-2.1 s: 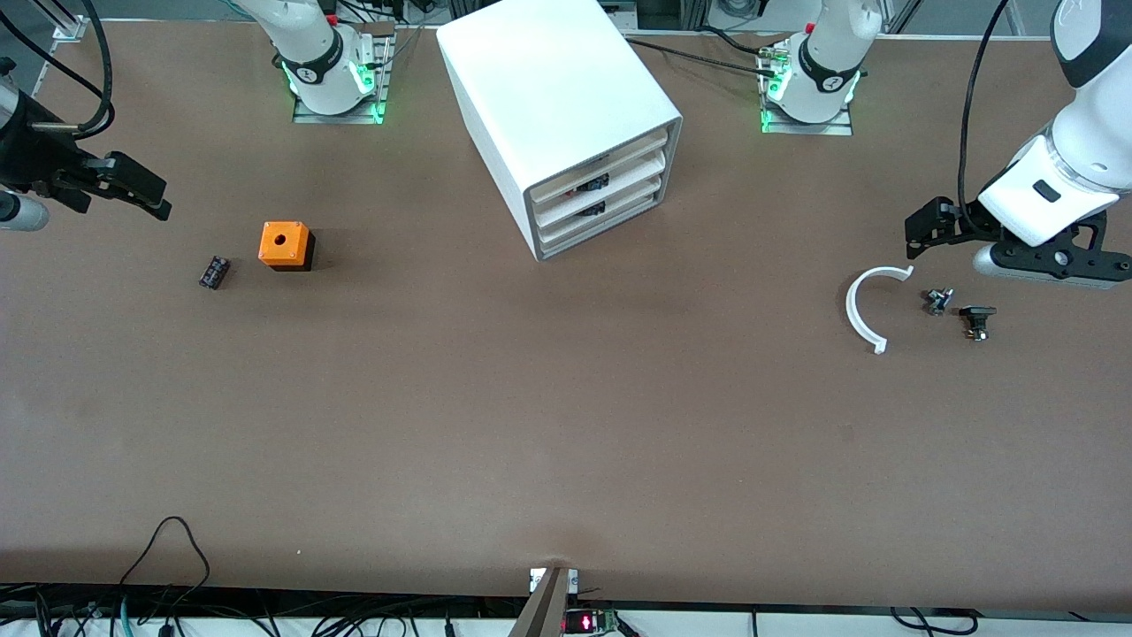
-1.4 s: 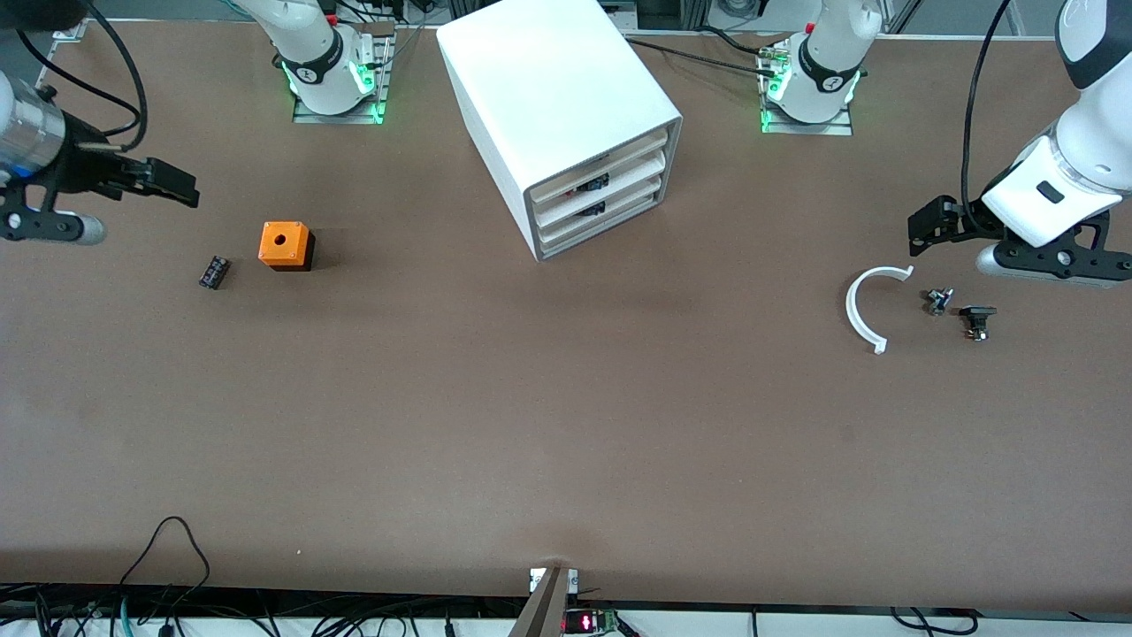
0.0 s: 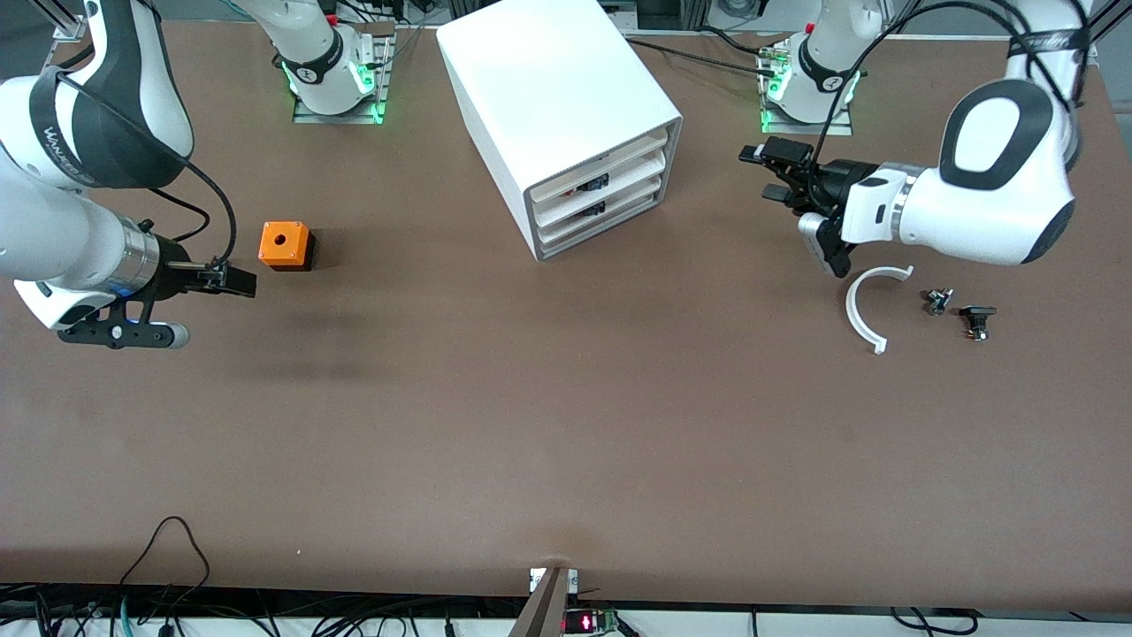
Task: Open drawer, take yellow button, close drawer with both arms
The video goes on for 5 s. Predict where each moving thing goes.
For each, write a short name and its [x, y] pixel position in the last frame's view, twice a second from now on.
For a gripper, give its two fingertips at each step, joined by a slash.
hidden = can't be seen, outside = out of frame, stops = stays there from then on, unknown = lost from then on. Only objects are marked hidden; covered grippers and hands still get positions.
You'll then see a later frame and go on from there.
white top drawer: [577, 122] [577, 122] [577, 122] [577, 122] [582, 130] [597, 156] [614, 183] [628, 205] stops
yellow button with black body: hidden hidden hidden hidden hidden hidden [628, 215] [646, 239] stops
robot's left gripper: [741, 154]/[761, 189] [677, 169]/[685, 199] [628, 162]/[632, 186] [620, 145]/[623, 166] [619, 149]/[619, 154] [625, 157]/[626, 162] [663, 216]/[663, 220] [681, 236]/[682, 245] [716, 225]/[719, 250] [765, 214]/[783, 231] [805, 241]/[848, 250]
robot's right gripper: [187, 286]/[248, 291] [235, 283]/[291, 295] [287, 279]/[339, 303] [328, 285]/[376, 316] [359, 289]/[403, 327] [414, 288]/[454, 331] [470, 282]/[504, 328] [557, 261]/[587, 307] [608, 232]/[638, 275] [626, 219]/[656, 260] [637, 232]/[654, 256]

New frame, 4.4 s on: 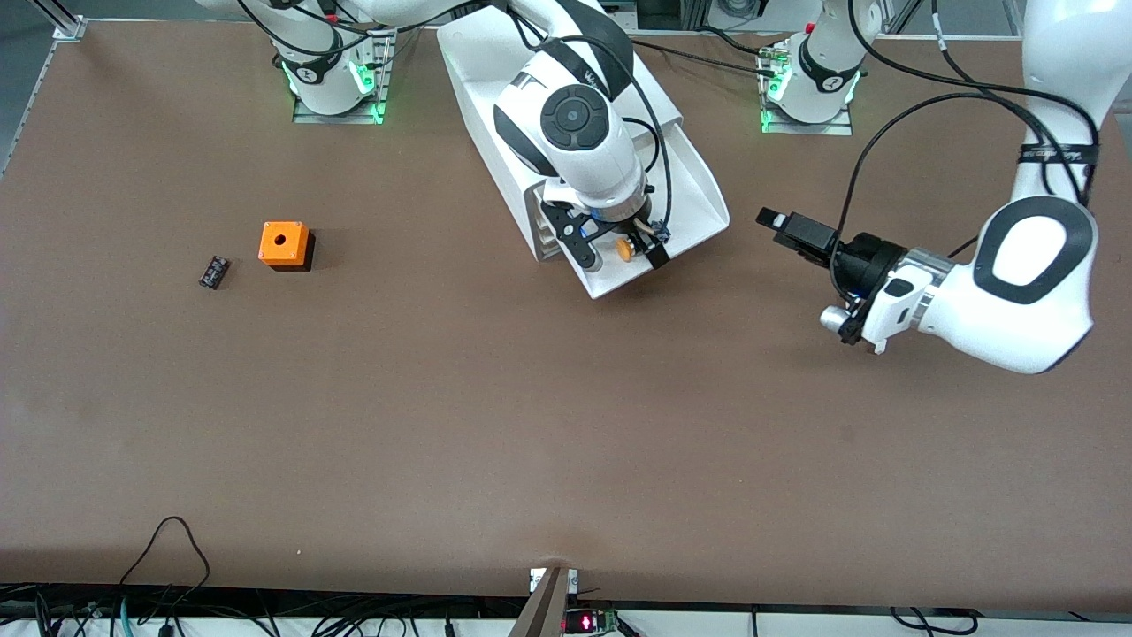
white top drawer: [628, 205] [628, 205] [628, 205] [628, 205] [628, 205] [626, 203] [616, 189] [599, 162] [587, 141] [577, 122] [577, 122]
yellow button with black body: [646, 239] [646, 242] [639, 252] [603, 283] [486, 324] [326, 363] [257, 391] stops
robot's left gripper: [759, 214]/[773, 233] [800, 235]/[840, 245] [820, 274]/[877, 284] [819, 305]/[877, 306] [728, 326]/[778, 311] [670, 301]/[717, 283] [637, 260]/[683, 241] [613, 227]/[659, 209] [597, 199]/[644, 185] [592, 190]/[640, 178] [598, 188]/[647, 177]
robot's right gripper: [625, 219]/[655, 260] [635, 230]/[655, 257] [637, 240]/[649, 258] [604, 281]/[613, 304] [503, 306]/[522, 321] [306, 361]/[330, 362] [238, 394]/[262, 391] [250, 392]/[270, 389] [242, 389]/[273, 387] [194, 390]/[247, 386] [124, 321]/[187, 318]

